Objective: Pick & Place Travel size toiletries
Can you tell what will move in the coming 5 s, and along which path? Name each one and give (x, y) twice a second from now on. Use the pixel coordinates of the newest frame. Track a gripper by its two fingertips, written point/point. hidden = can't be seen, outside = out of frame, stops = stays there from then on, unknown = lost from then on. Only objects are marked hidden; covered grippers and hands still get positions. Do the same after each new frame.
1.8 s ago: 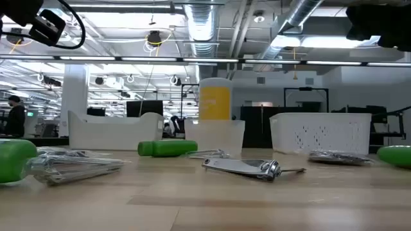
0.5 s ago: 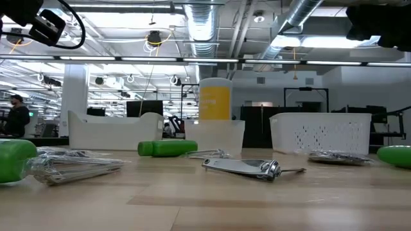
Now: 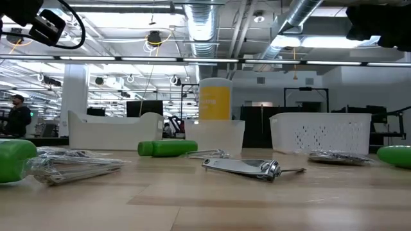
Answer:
small green bottle: (401, 157) (401, 157) (401, 157) (401, 157) (401, 157) (401, 157) (401, 157) (399, 156) (397, 155) (360, 120) (315, 76)
robot's right gripper: (356, 10)/(347, 11) (356, 10)/(347, 11) outside outside (336, 6)/(337, 18) (366, 62)/(393, 72) (390, 119)/outside (395, 167)/outside outside (394, 127)/(409, 132) (300, 68)/(308, 75)

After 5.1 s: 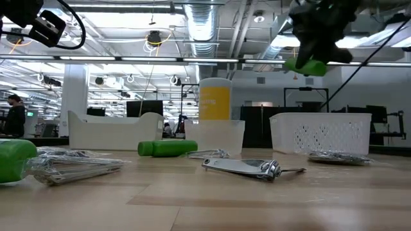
small green bottle: (306, 67) (307, 93) (308, 112) (312, 114) hidden hidden hidden hidden hidden hidden hidden
robot's right gripper: (297, 70)/(303, 76) (311, 104)/(312, 105) (307, 119)/(307, 118) (309, 117)/(316, 117) (301, 117)/(311, 118) (301, 132)/(312, 132) (304, 138)/(318, 137) (292, 93)/(305, 96) (328, 61)/(344, 73) (351, 30)/(367, 57) outside/(353, 37)

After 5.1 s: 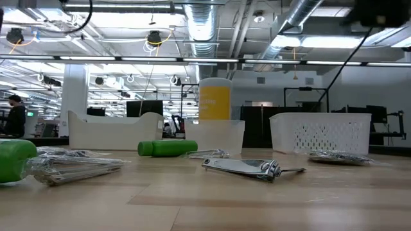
dark item in clear wrapper: (66, 154) (66, 154) (66, 154) (66, 154) (66, 154) (66, 154) (65, 154) (57, 154) (56, 141) (102, 81) (141, 44)
robot's left gripper: outside outside (66, 71)/(78, 40) (30, 92)/(53, 89) (46, 106)/(71, 102) (48, 135)/(78, 132) (43, 158)/(71, 158) (42, 159)/(56, 158) (52, 148)/(53, 148) (125, 58)/(125, 58) (139, 42)/(139, 42)
robot's right gripper: outside/(337, 21) outside outside outside outside stops

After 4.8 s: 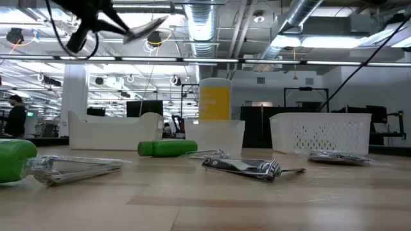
dark item in clear wrapper: (145, 30) (134, 65) (123, 101) (116, 122) hidden hidden hidden hidden hidden hidden hidden
robot's left gripper: (135, 35)/(135, 35) (131, 81)/(131, 81) (121, 110)/(121, 110) (119, 114)/(123, 114) (131, 70)/(140, 50) (61, 66)/(53, 40) outside (1, 114)/(15, 113) outside outside outside

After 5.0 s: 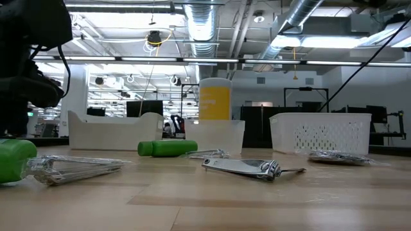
dark item in clear wrapper: hidden (50, 87) (110, 54) (139, 55) (128, 91) (125, 113) (125, 116) hidden hidden hidden hidden
robot's left gripper: outside (19, 130)/(19, 130) (138, 48)/(138, 47) (144, 48)/(144, 48) (130, 91)/(130, 91) (128, 104)/(129, 104) (123, 102)/(136, 100) (136, 51)/(146, 37) (127, 24)/(132, 5) stops
robot's right gripper: outside outside outside outside outside outside outside outside/(347, 15) (335, 66)/(360, 77) (309, 111)/(335, 117) (308, 142)/(337, 151)

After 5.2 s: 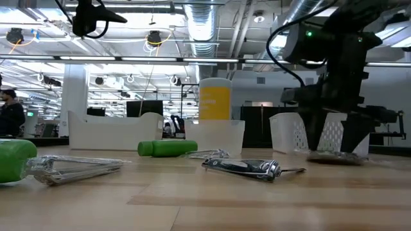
dark item in clear wrapper: (336, 158) (339, 149) (332, 134) (287, 90) (243, 46) (214, 25) (196, 19) (186, 31) (176, 43) (161, 60) (138, 82)
robot's left gripper: (128, 21)/(132, 1) (129, 20)/outside (130, 20)/(134, 0) (150, 22)/outside (172, 21)/outside (183, 31)/(192, 0) (189, 31)/(195, 4) (192, 18)/(193, 15) (193, 16)/(193, 14) (135, 68)/(136, 67) (114, 101)/(115, 100)
robot's right gripper: (313, 155)/(343, 161) (328, 159)/(339, 161) (316, 133)/(316, 133) (271, 54)/(271, 54) (231, 30)/(231, 30) (202, 23)/(202, 23) (194, 18)/(194, 18) (190, 13)/(190, 13) outside outside outside

